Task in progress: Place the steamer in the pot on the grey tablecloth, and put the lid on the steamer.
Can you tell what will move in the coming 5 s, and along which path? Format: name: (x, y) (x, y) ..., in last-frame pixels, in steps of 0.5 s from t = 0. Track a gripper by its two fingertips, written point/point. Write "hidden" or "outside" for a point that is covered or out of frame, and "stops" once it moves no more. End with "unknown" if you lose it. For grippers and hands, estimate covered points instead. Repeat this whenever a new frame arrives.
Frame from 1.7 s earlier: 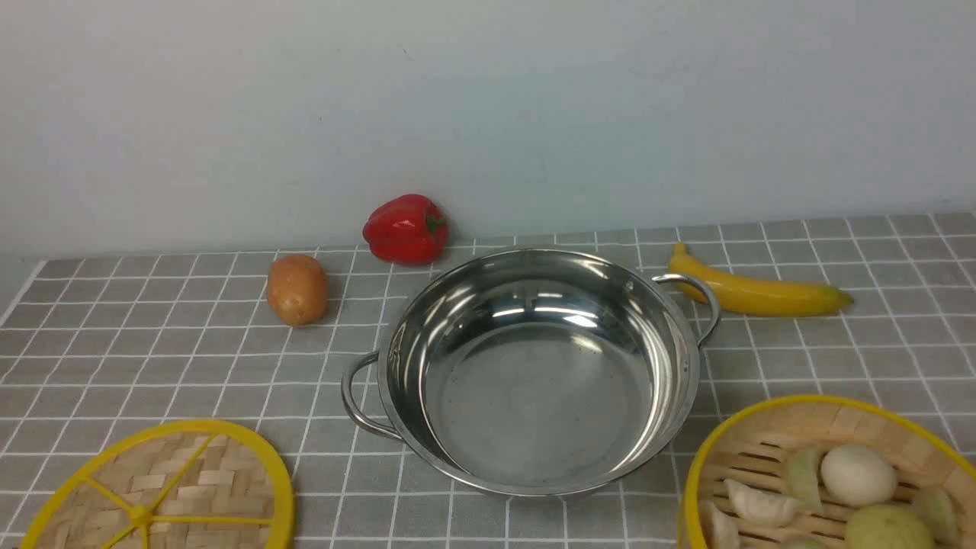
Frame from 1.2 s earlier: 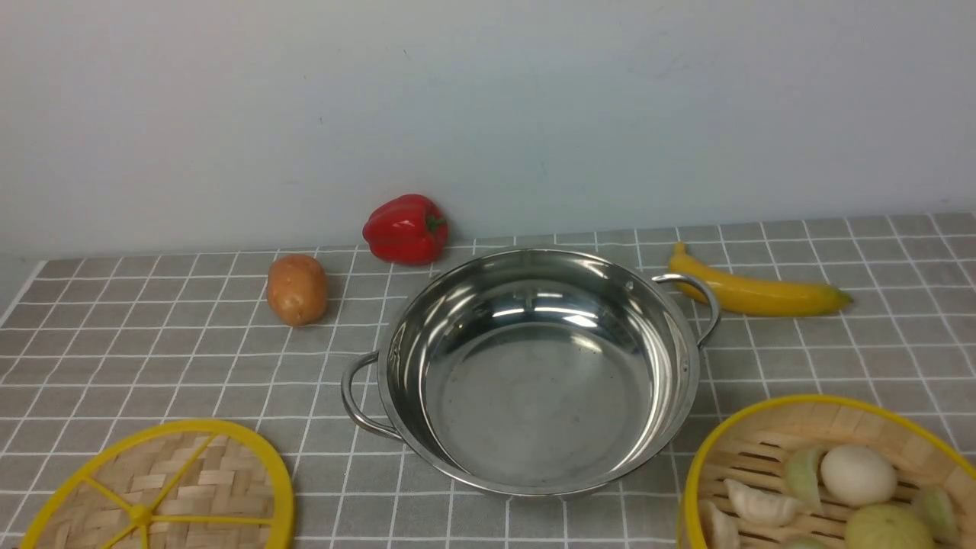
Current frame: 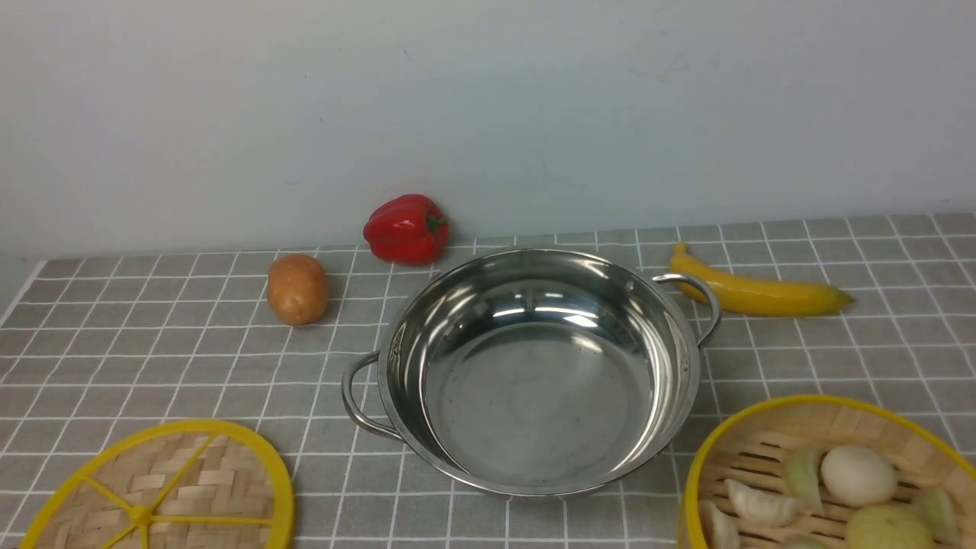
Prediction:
yellow-rimmed bamboo steamer with dumplings: (837, 525) (837, 525) (837, 525) (837, 525) (837, 525) (845, 512) (835, 430) (620, 280) (553, 309) (546, 358) (540, 370)
robot's right gripper: outside outside outside outside outside outside outside (626, 385)/(626, 375) (552, 408)/(552, 400) (543, 452)/(543, 443) (543, 477)/(543, 442)

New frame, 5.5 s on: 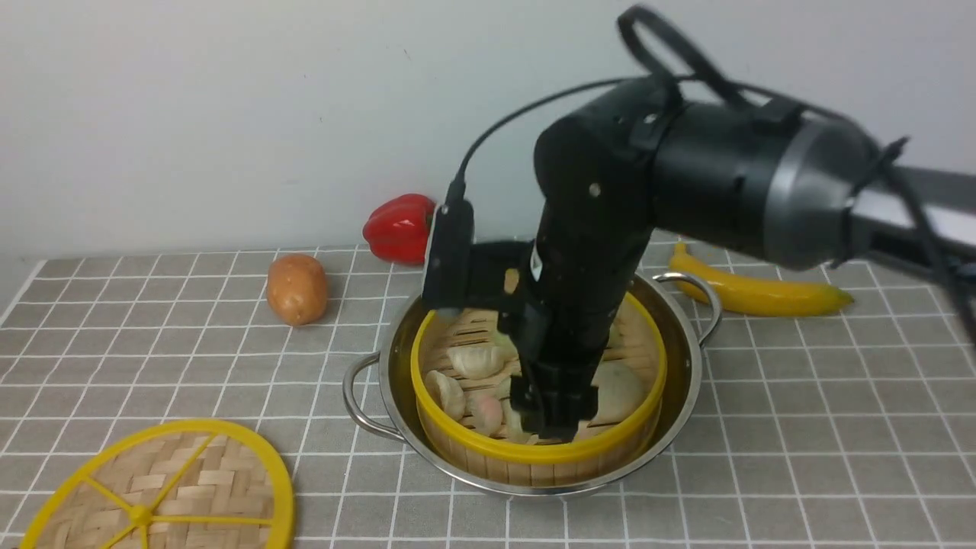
yellow-rimmed woven bamboo lid: (151, 522) (151, 522) (151, 522) (151, 522) (151, 522) (151, 522) (151, 522) (151, 522) (151, 522) (151, 522) (149, 497)
robot's left gripper: outside outside outside outside outside outside outside (16, 538)/(61, 534) outside outside (97, 488)/(132, 485)
robot's right gripper: (534, 425)/(541, 360) (622, 170)/(622, 170) outside outside outside outside outside stops

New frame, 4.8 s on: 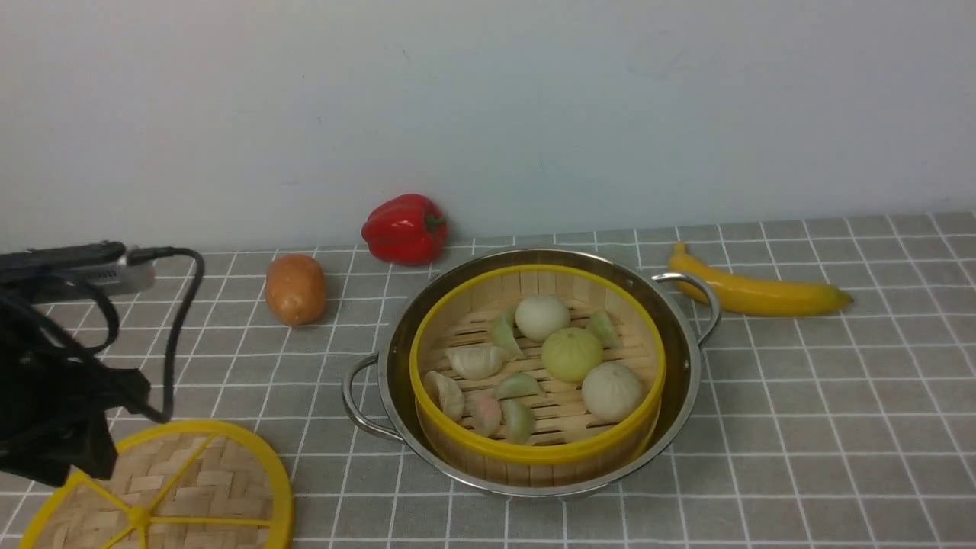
yellow-rimmed woven bamboo lid: (151, 522) (146, 460) (142, 398) (137, 335) (399, 264) (529, 249) (535, 279) (518, 314) (520, 324) (529, 321) (530, 322)
robot's left gripper: (60, 470)/(98, 466) (117, 503)/(150, 501) (123, 526)/(138, 525) (112, 311)/(127, 315) (374, 207)/(381, 217) (506, 220)/(510, 233) (505, 232)/(513, 244) (490, 273)/(499, 285) (498, 277)/(504, 289) (505, 300)/(510, 312) (498, 283)/(502, 295)

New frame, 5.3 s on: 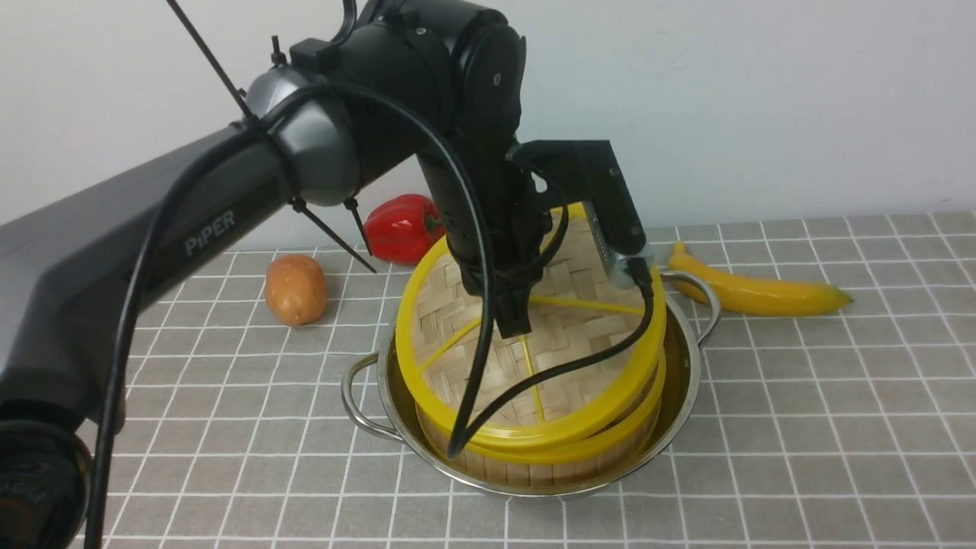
yellow-rimmed woven bamboo lid: (531, 323) (529, 339) (534, 349) (540, 358) (538, 354) (512, 335) (536, 318) (560, 301) (584, 278) (585, 266) (538, 308)
robot's left gripper: (508, 287)/(511, 300) (511, 303)/(513, 315) (512, 297)/(511, 309) (539, 310)/(537, 322) (535, 302)/(534, 314) (512, 289)/(513, 301) (537, 296)/(539, 308) (568, 249)/(571, 261) (563, 234)/(573, 243) (537, 195)/(553, 199) (509, 280)/(521, 286)

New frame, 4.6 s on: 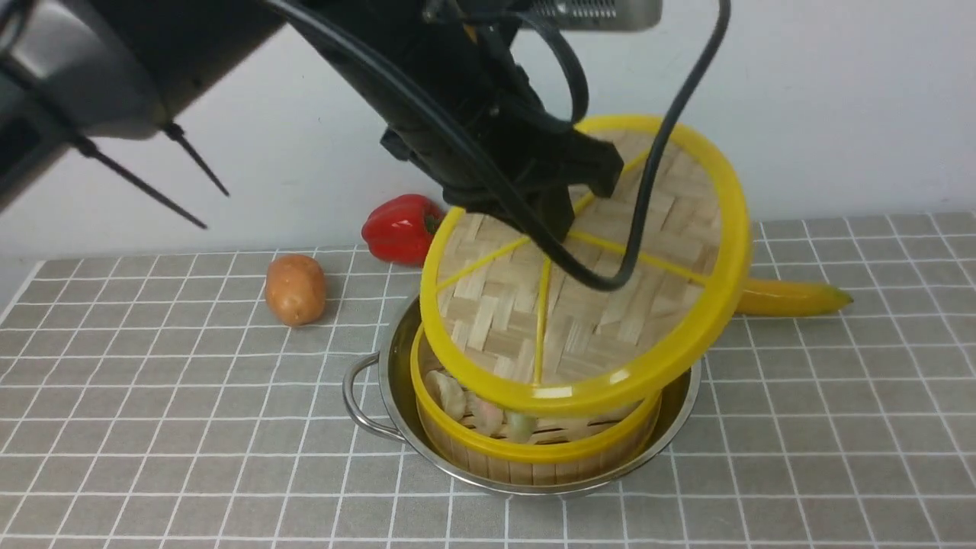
yellow-rimmed woven bamboo lid: (584, 265) (526, 319) (527, 327) (528, 334) (530, 338) (544, 335) (561, 325) (566, 307) (552, 304) (531, 316) (532, 325)
robot's left gripper: (541, 221)/(556, 225) (504, 278)/(516, 284) (513, 292)/(522, 299) (509, 289)/(518, 298) (514, 310)/(521, 319) (525, 279)/(532, 289) (530, 277)/(537, 286) (552, 275)/(561, 285) (548, 262)/(557, 272) (523, 281)/(532, 289) (520, 295)/(529, 304)

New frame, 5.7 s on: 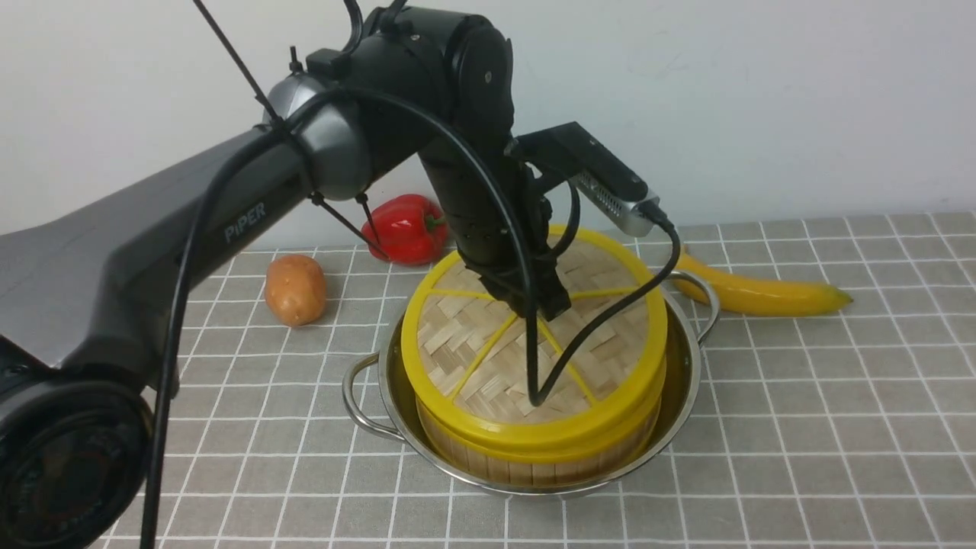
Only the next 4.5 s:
robot's left gripper: (521, 296)/(528, 305) (522, 310)/(528, 320) (525, 306)/(531, 316) (540, 302)/(545, 313) (544, 298)/(549, 308) (527, 304)/(532, 314) (529, 306)/(533, 317) (532, 308)/(536, 319) stops

